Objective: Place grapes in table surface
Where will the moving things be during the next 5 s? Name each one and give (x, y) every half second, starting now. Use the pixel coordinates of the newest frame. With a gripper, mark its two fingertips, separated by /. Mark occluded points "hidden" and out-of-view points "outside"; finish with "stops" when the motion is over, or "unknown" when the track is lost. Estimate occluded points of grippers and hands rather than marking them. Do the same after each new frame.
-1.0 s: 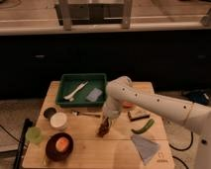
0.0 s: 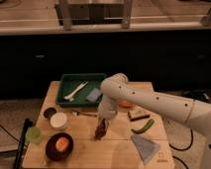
dark red grape bunch: (101, 130) (101, 131) (102, 131) (102, 132) (103, 133) (104, 133) (104, 134) (105, 135) (105, 135) (106, 135) (107, 134)
robot's right gripper: (101, 129)/(100, 128) (99, 132)/(98, 132) (98, 136)/(96, 136) (99, 136)/(98, 135) (101, 136)/(98, 135) (103, 136)/(99, 134) (105, 136)/(100, 133) (107, 136)/(100, 132) (109, 136)/(100, 132) (112, 137)/(100, 130) (113, 136)/(101, 130)

